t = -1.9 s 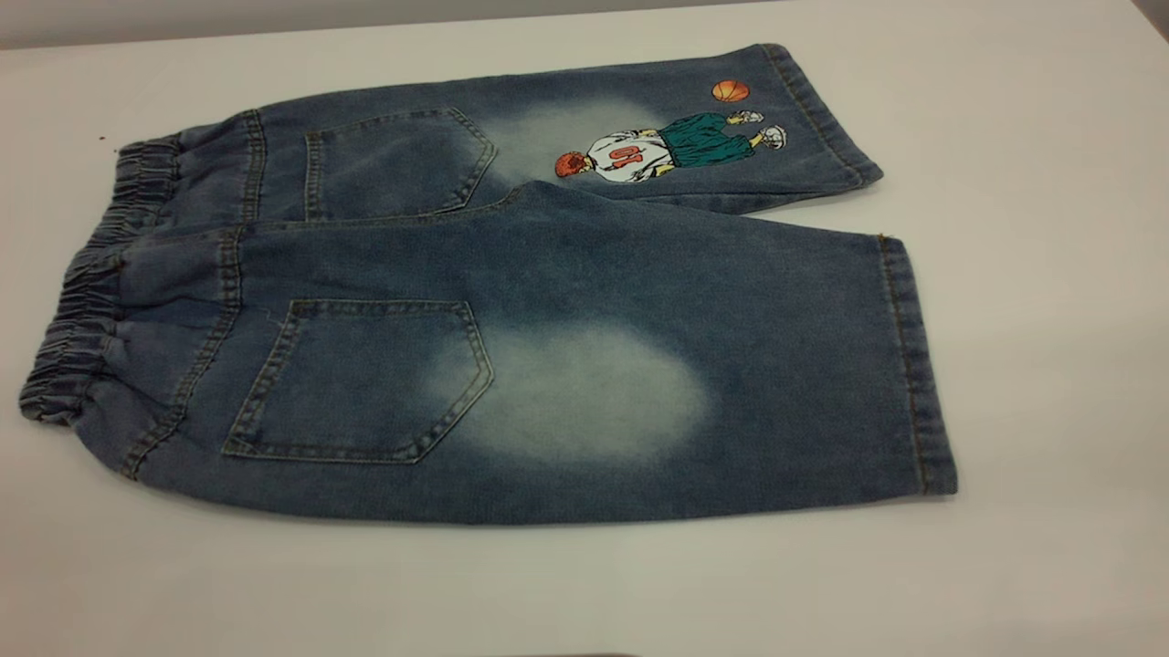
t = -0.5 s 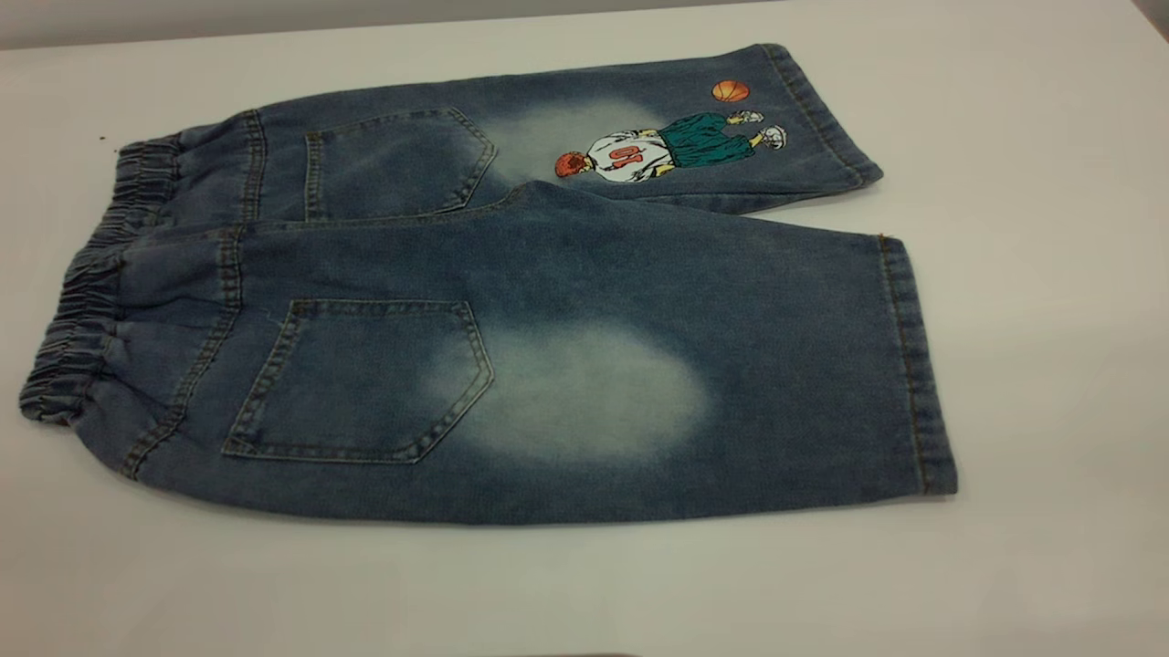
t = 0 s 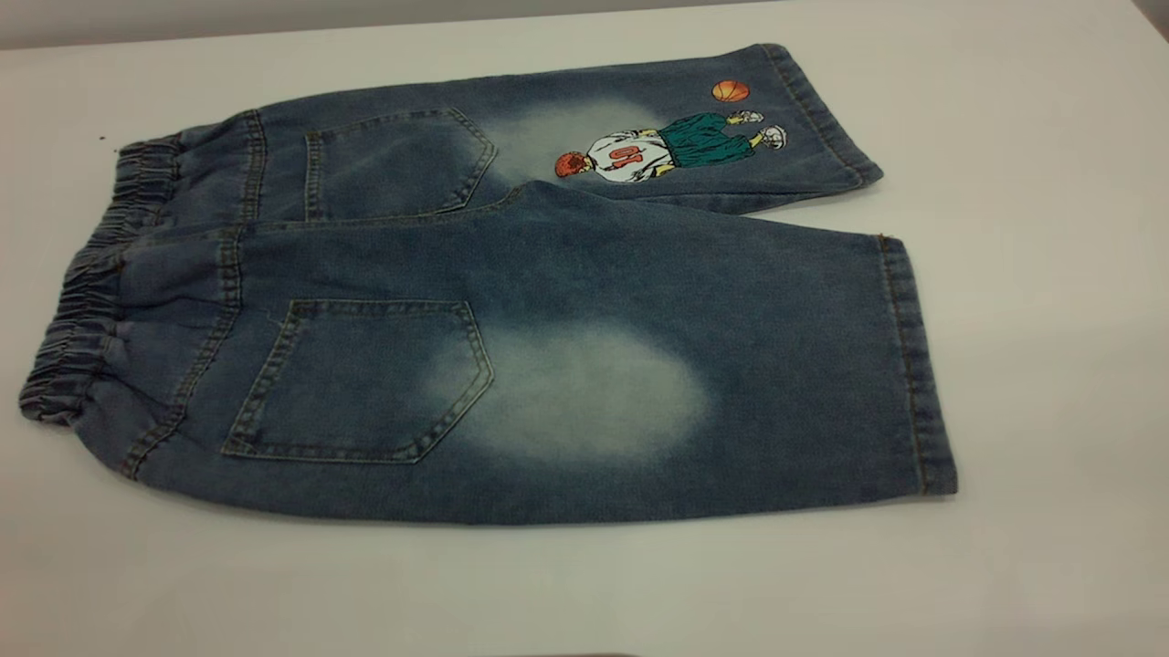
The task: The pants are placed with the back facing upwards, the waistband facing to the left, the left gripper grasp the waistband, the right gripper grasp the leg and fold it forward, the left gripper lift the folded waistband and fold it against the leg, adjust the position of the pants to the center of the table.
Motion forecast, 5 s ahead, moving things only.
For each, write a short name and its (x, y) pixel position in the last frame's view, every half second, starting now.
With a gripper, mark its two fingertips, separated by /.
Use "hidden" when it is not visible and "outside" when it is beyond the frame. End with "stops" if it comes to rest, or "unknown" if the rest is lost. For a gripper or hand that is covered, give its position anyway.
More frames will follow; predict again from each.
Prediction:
left gripper: outside outside outside outside (66, 372)/(0, 392) (91, 377)/(0, 400) (109, 388)/(18, 411) (98, 381)/(80, 390) (135, 331)/(121, 341) (138, 310)/(123, 321) (141, 292)/(126, 303)

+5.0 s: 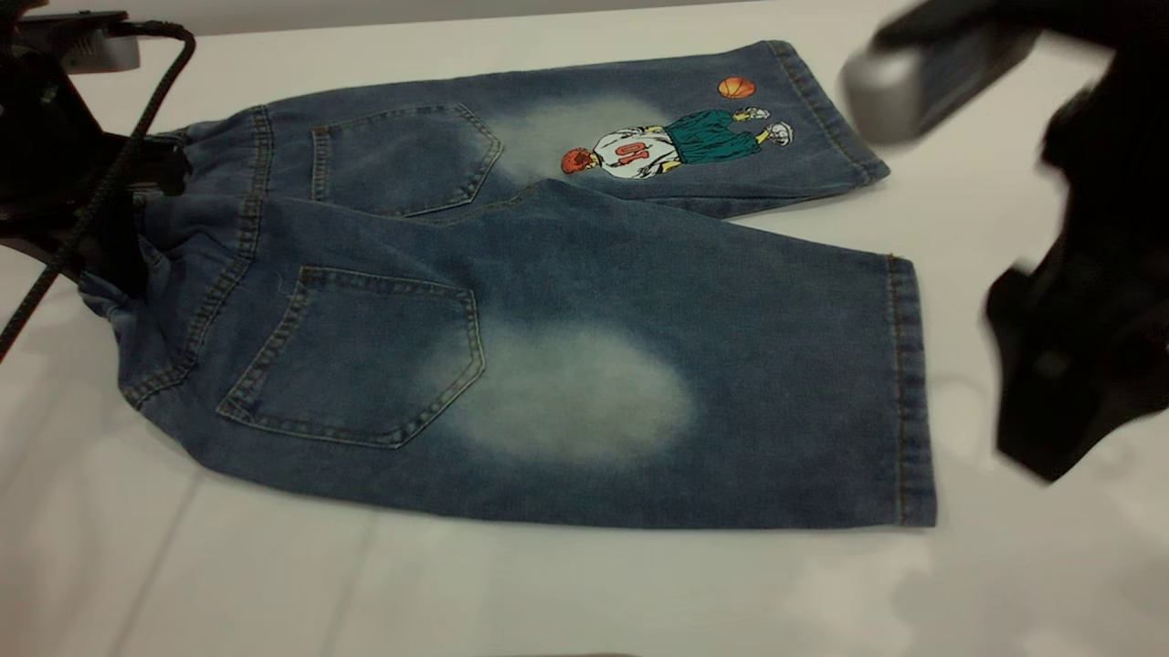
blue denim pants: (517, 303) (517, 303) (516, 302) (505, 289) (471, 247) (505, 182) (531, 143) (513, 120) (517, 113) (519, 125) (507, 143)
left gripper: (141, 292)/(126, 303) (141, 292)/(126, 303) (141, 292)/(126, 303) (138, 275)/(123, 286) (128, 213)/(111, 224) (123, 157)/(104, 172) (128, 101)/(107, 122) (149, 26)/(127, 39) (199, 46)/(180, 60) (228, 81)/(211, 98) (235, 66)/(197, 112)
right gripper: (1006, 434)/(1050, 478) (881, 478)/(918, 518) (863, 487)/(891, 518) (837, 446)/(858, 470) (794, 280)/(813, 299) (844, 90)/(861, 100) outside outside outside (882, 0)/(902, 7) (872, 21)/(957, 6)

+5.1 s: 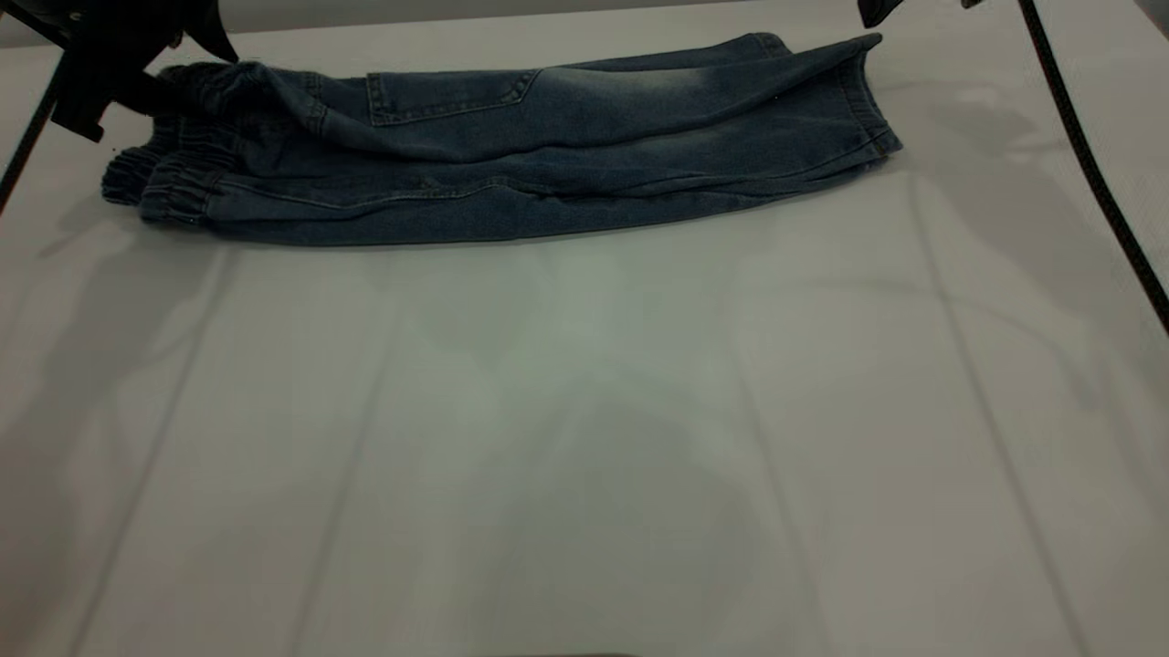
blue denim pants: (504, 146) (504, 146) (504, 146) (504, 146) (504, 146) (509, 144) (487, 137) (479, 134) (505, 141) (560, 147) (610, 157)
left gripper: (236, 62)/(194, 113) (190, 72)/(124, 109) (144, 82)/(55, 104) (159, 112)/(69, 132) (214, 155)/(139, 181) (208, 164)/(166, 181) outside outside outside outside (723, 31)/(705, 39)
right gripper: (870, 26)/(968, 5) (783, 19)/(883, 4) (696, 12)/(798, 2) (613, 25)/(716, 14) (533, 51)/(636, 35) (473, 52)/(569, 34) (436, 118)/(488, 151) (409, 166)/(429, 235) outside outside outside

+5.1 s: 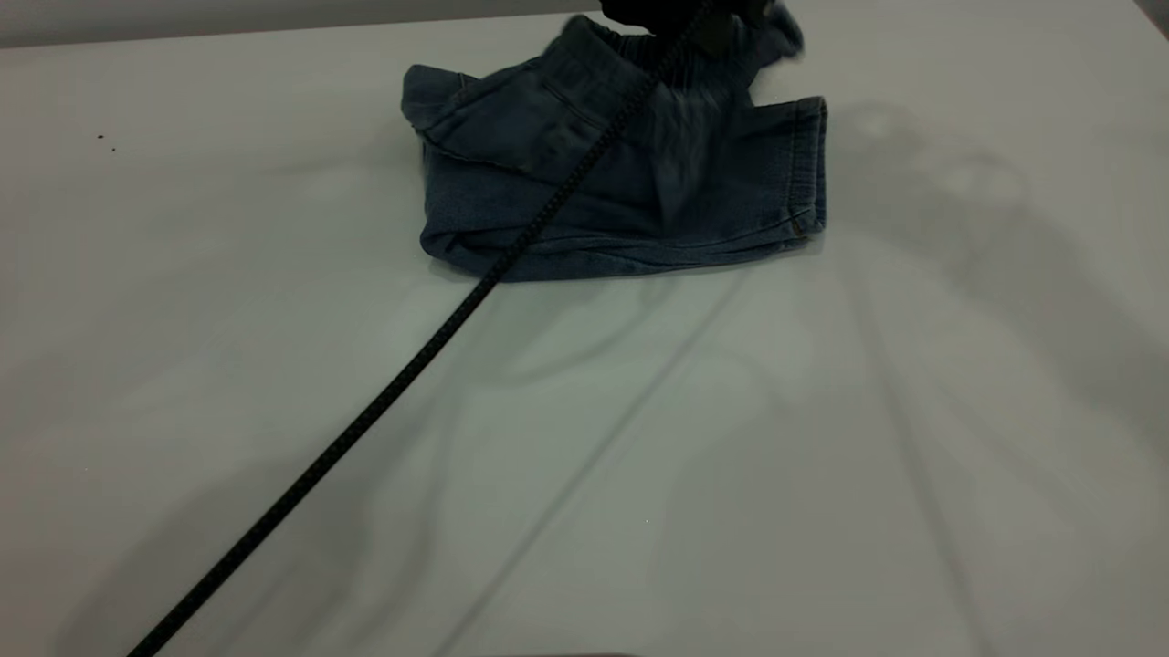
blue denim pants: (612, 161) (614, 162) (616, 161) (620, 157) (623, 155) (615, 170) (585, 202) (543, 233) (519, 252) stops
left gripper: (736, 47)/(718, 55) (677, 43)/(618, 23) (578, 42)/(510, 16) (633, 54)/(594, 48) (669, 102)/(650, 111) (652, 181)/(636, 190) (619, 189)/(590, 186) (572, 136)/(514, 107) (544, 104)/(468, 60) outside outside

